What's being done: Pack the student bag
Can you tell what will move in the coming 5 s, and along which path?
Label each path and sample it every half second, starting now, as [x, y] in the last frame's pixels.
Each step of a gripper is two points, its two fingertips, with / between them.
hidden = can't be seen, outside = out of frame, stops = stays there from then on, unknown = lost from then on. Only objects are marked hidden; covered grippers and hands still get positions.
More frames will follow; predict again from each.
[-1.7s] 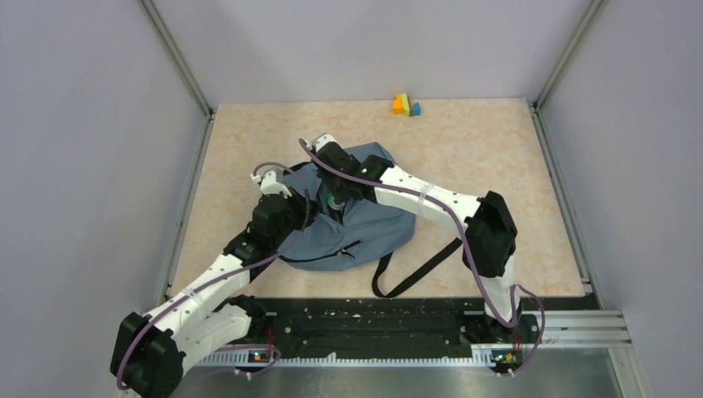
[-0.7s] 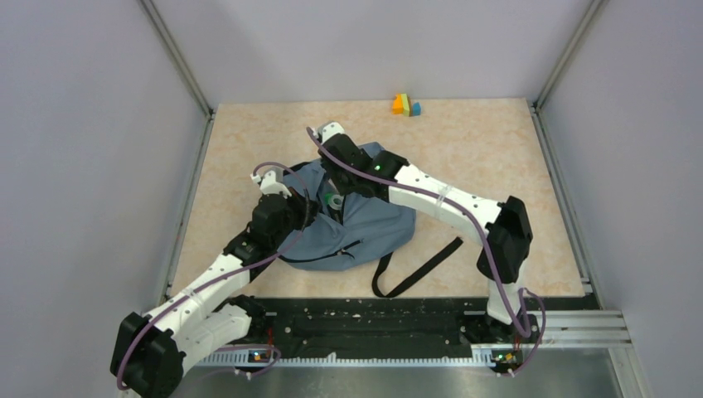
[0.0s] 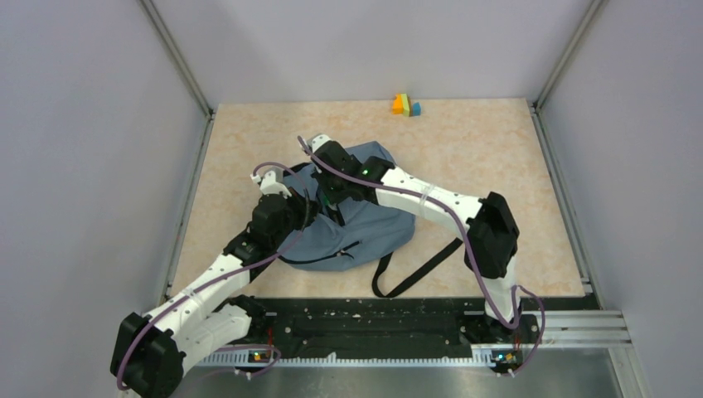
robot's left gripper: [318, 203]/[318, 203] [318, 203]/[318, 203] [302, 200]/[318, 194] [300, 194]/[315, 184] [304, 186]/[318, 177] [304, 187]/[318, 177] [305, 189]/[318, 179] [319, 182]/[329, 174] [324, 179]/[325, 179] stops
robot's right gripper: [329, 194]/[329, 194] [325, 201]/[328, 199] [334, 164]/[351, 157] [329, 161]/[343, 152] [326, 166]/[333, 158] [329, 167]/[329, 167] [332, 171]/[332, 171] [332, 164]/[332, 164] [334, 174]/[334, 174] [332, 162]/[339, 158] [328, 166]/[337, 160]

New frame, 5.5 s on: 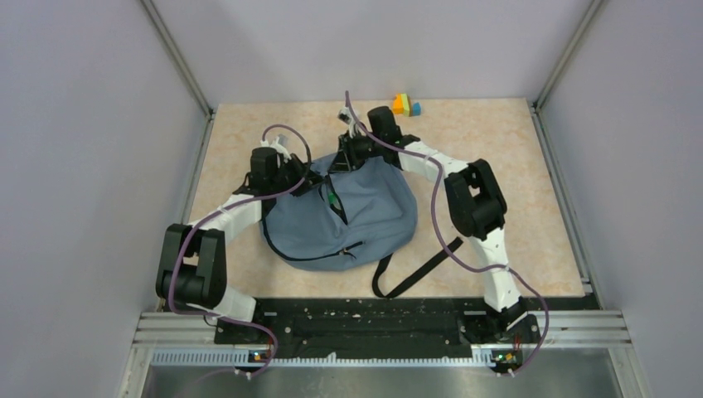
robot's left gripper: [325, 180]/[326, 179] [325, 180]/[326, 179] [322, 178]/[327, 175] [316, 176]/[327, 168] [316, 175]/[327, 166] [324, 172]/[326, 170] [325, 170]/[325, 170] [322, 170]/[325, 167] [312, 163]/[323, 157] [316, 170]/[328, 163] [319, 173]/[331, 167]
robot's right gripper: [328, 171]/[331, 168] [329, 172]/[329, 172] [329, 167]/[329, 167] [334, 175]/[334, 175] [332, 178]/[332, 178] [323, 190]/[323, 190] [328, 193]/[328, 193] [334, 210]/[335, 208] [334, 183]/[342, 176] [328, 189]/[338, 180] [329, 192]/[335, 185]

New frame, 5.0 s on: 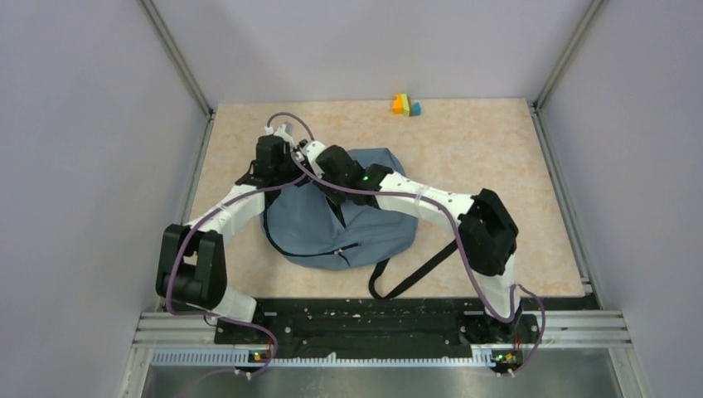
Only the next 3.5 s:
robot's left gripper: [320, 174]/[332, 167] [330, 176]/[335, 174] [333, 174]/[335, 173] [335, 173]/[335, 173] [336, 172]/[336, 172] [337, 171]/[337, 171] [334, 169]/[342, 165] [309, 167]/[330, 161]
robot's right gripper: [329, 192]/[334, 186] [331, 189]/[331, 189] [332, 191]/[332, 191] [336, 206]/[336, 206] [344, 226]/[344, 226] [345, 236]/[345, 236] [338, 242]/[344, 234] [345, 201]/[362, 186]

